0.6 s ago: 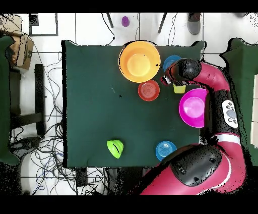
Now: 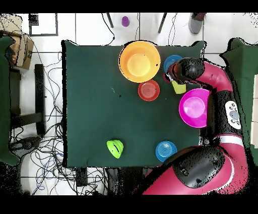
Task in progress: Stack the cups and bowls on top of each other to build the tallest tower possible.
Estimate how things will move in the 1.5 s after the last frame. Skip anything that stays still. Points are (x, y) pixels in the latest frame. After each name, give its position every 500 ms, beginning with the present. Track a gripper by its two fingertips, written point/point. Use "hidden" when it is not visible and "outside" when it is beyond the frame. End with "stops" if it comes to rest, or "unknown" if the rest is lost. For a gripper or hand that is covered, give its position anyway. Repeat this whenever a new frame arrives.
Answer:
gripper: (168, 73)/(169, 72) (169, 74)/(175, 70) stops

